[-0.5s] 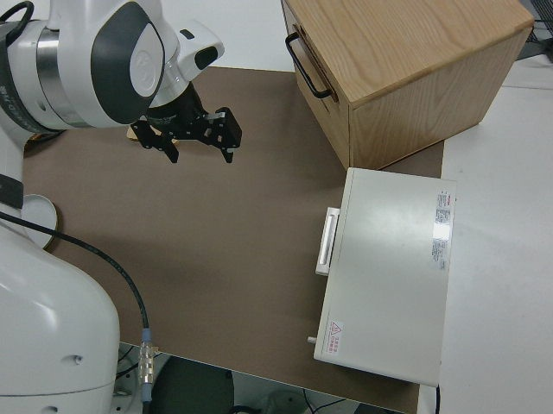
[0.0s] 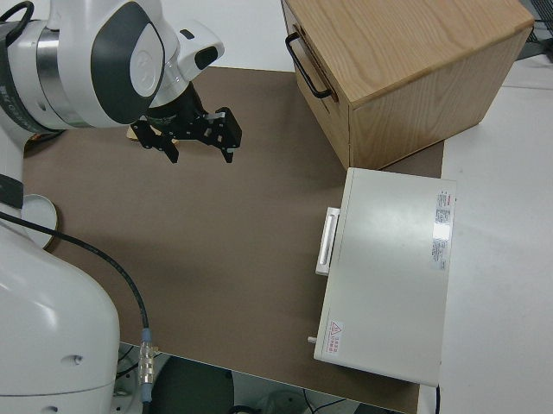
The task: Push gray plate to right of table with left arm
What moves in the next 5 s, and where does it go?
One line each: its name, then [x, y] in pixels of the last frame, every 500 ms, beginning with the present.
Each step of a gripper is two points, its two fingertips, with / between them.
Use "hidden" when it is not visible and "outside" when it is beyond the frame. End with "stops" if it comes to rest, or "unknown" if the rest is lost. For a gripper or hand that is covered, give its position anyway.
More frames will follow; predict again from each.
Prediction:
gray plate: [29, 225] [29, 225] [29, 225] [29, 225] [29, 225] [29, 225] [29, 225] [29, 224] [30, 223] [35, 222] [46, 220]
left gripper: outside outside outside outside outside outside outside outside outside [11, 223]/[10, 219] [23, 223]/[22, 218]

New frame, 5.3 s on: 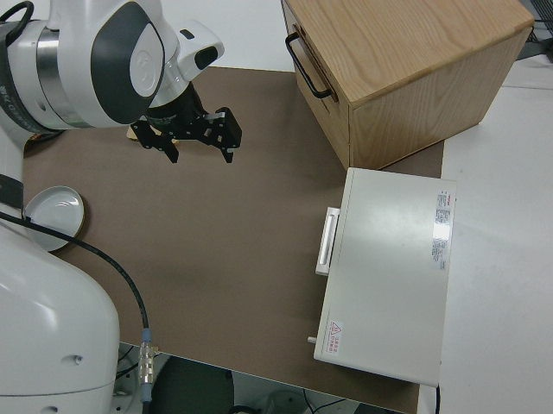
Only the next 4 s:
gray plate: [54, 219] [96, 222] [131, 224] [156, 226] stops
left gripper: [30, 223]/[29, 218] [71, 228]/[70, 224] [105, 234]/[105, 230] [128, 237]/[128, 233] [110, 221]/[110, 216] [91, 205]/[92, 200] [77, 193]/[79, 188] outside outside

